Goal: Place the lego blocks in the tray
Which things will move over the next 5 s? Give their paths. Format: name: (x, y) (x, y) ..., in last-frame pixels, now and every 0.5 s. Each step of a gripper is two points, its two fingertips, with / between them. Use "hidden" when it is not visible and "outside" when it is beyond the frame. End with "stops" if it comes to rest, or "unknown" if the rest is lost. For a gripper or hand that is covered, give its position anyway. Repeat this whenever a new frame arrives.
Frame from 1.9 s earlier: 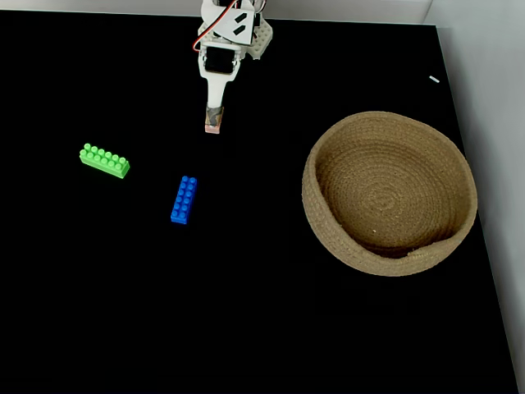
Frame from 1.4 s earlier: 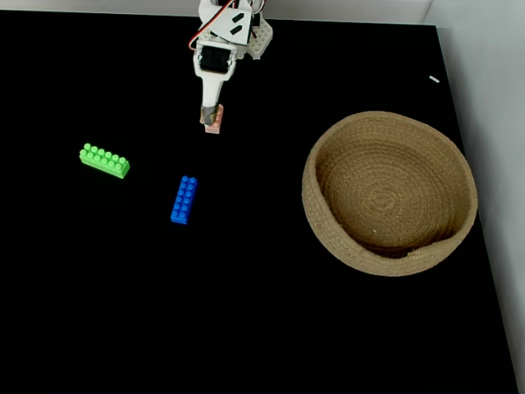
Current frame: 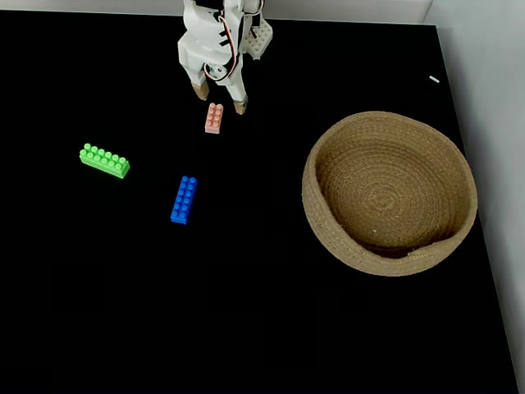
pink lego block: (214, 118) (214, 118) (212, 118) (215, 124) (253, 146) (326, 182) (398, 218) (413, 225) stops
blue lego block: (184, 199) (184, 199) (184, 199) (184, 199) (184, 199) (184, 199) (184, 199) (184, 199) (184, 199) (206, 183) (260, 144)
white robot gripper: (203, 99)/(241, 113) (203, 105)/(242, 118) (201, 114)/(233, 125) (204, 126)/(222, 136) (228, 138)/(247, 150) (265, 158)/(292, 168) (303, 178)/(338, 185) (259, 185)/(297, 193) (195, 188)/(234, 199) (182, 175)/(218, 186) (246, 137)/(274, 146)

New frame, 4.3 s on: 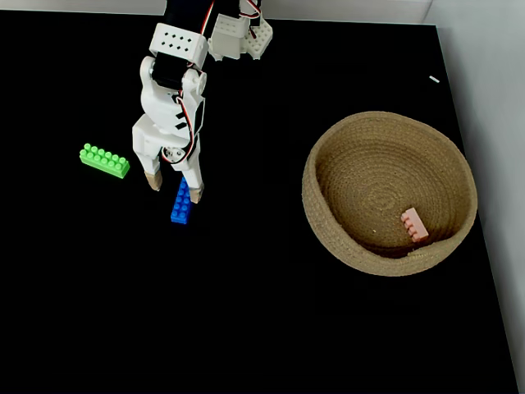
blue lego block: (184, 199) (239, 160) (293, 120) (335, 137) (373, 168) (411, 199) (418, 205) stops
green lego block: (104, 161) (104, 161) (104, 161) (104, 161) (104, 161) (104, 161) (108, 160) (113, 158) (118, 157) (221, 141) (337, 144)
white robot gripper: (157, 190)/(196, 202) (220, 152)/(252, 162) (284, 115)/(307, 121) (262, 109)/(269, 117) (218, 111)/(207, 122) (174, 113)/(145, 127) (154, 122)/(126, 138) (139, 133)/(117, 151) (125, 144)/(108, 164) (219, 133)/(212, 150) (332, 142)/(333, 155)

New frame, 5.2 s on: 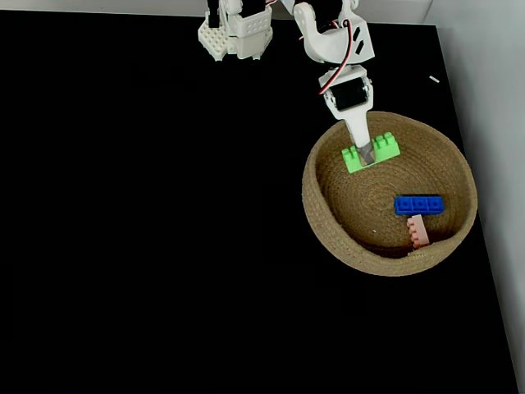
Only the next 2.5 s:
green lego block: (371, 153) (381, 238) (378, 236) (376, 235) stops
white robot gripper: (365, 151)/(368, 164) (348, 164)/(353, 172) (303, 150)/(306, 156) (258, 136)/(259, 141) (230, 127)/(230, 131) (229, 125)/(229, 128)

